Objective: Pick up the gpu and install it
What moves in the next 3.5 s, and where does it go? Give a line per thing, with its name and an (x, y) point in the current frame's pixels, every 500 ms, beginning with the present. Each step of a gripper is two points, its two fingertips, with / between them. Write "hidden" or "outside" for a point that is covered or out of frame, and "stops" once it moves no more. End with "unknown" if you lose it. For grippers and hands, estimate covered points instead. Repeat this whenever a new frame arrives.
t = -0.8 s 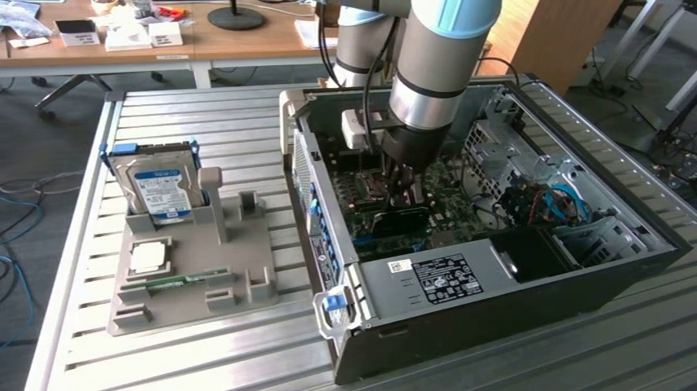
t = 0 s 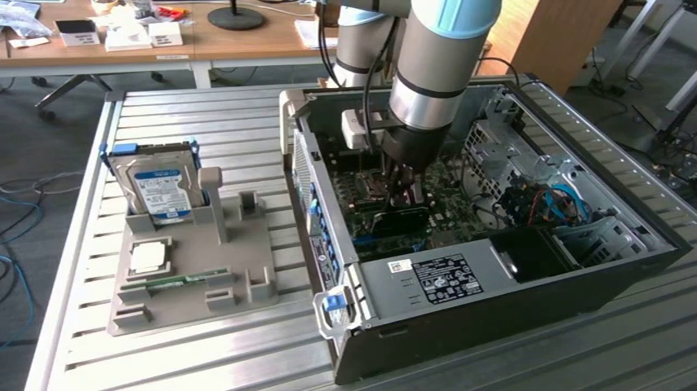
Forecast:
gripper: (391, 211)/(391, 211) (391, 211)/(391, 211) (391, 209)/(391, 210) (392, 205)/(392, 205) (394, 200)/(394, 200) (395, 195)/(395, 196) (396, 190)/(396, 190) (398, 185)/(398, 185)

